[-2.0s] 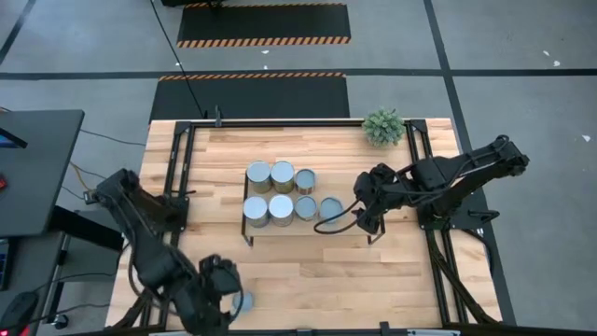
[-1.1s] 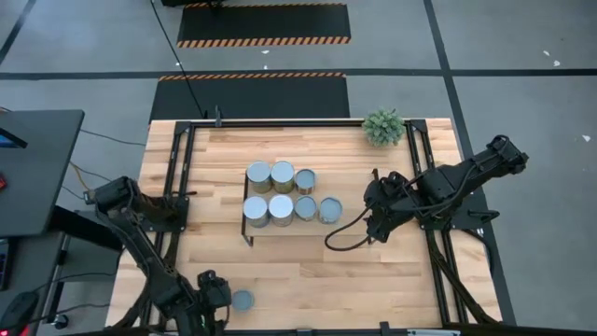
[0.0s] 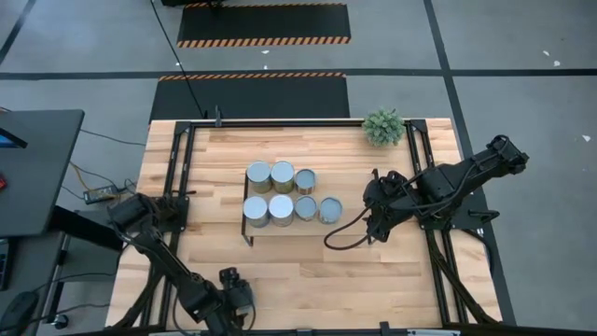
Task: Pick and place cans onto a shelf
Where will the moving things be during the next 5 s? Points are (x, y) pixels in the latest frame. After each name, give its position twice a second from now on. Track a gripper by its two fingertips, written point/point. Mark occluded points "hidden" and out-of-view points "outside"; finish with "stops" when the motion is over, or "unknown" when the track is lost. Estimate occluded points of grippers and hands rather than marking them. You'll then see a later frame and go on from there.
short silver can: (243, 301) (243, 301) (275, 297) (306, 275) (337, 181) (342, 180) (339, 184) (333, 188) stops
robot's left gripper: (245, 287)/(247, 314) (248, 296)/(250, 316) (270, 307)/(271, 329) (317, 266)/(314, 291) (336, 177)/(341, 195) (340, 172)/(344, 189) (339, 173)/(342, 190) (334, 176)/(338, 198) (330, 155)/(336, 180) (297, 141)/(305, 167) (286, 137)/(296, 163)
robot's right gripper: (364, 220)/(373, 198) (363, 220)/(373, 199) (364, 214)/(373, 194) (367, 192)/(380, 175) (371, 181)/(384, 164) (376, 175)/(389, 157) (375, 170)/(388, 154) (374, 171)/(388, 154) (370, 181)/(381, 162) (351, 191)/(360, 172) (339, 193)/(346, 174)

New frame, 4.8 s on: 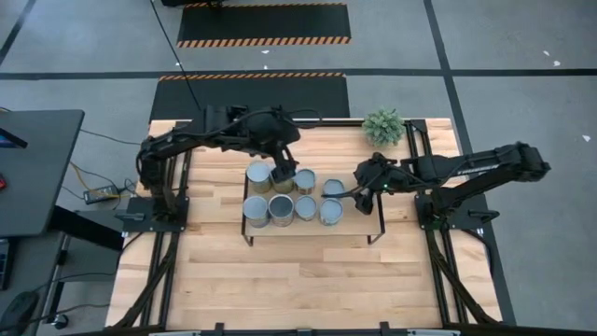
robot's left gripper: (289, 137)/(299, 163) (280, 140)/(290, 166) (278, 144)/(287, 170) (275, 149)/(282, 177) (285, 176)/(287, 199) (274, 181)/(277, 193) (266, 181)/(267, 187) (250, 176)/(250, 178) (237, 173)/(237, 173) stops
robot's right gripper: (347, 193)/(354, 174) (344, 196)/(350, 176) (341, 220)/(343, 198) (348, 213)/(352, 192) (369, 198)/(373, 178) (392, 179)/(393, 162) (409, 164)/(407, 149) (419, 160)/(413, 150) (419, 159)/(414, 149) (409, 166)/(405, 157) (400, 174)/(397, 167)

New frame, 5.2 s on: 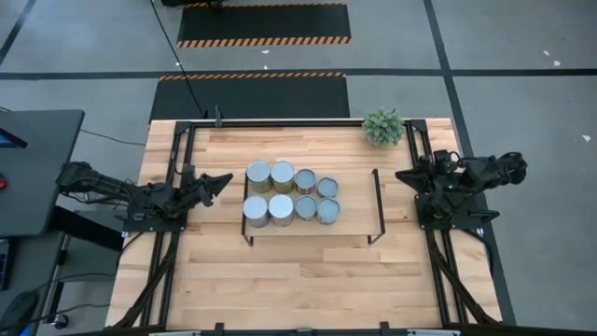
robot's right gripper: (396, 175)/(395, 173) (386, 186)/(386, 186) (383, 190)/(382, 190) stops

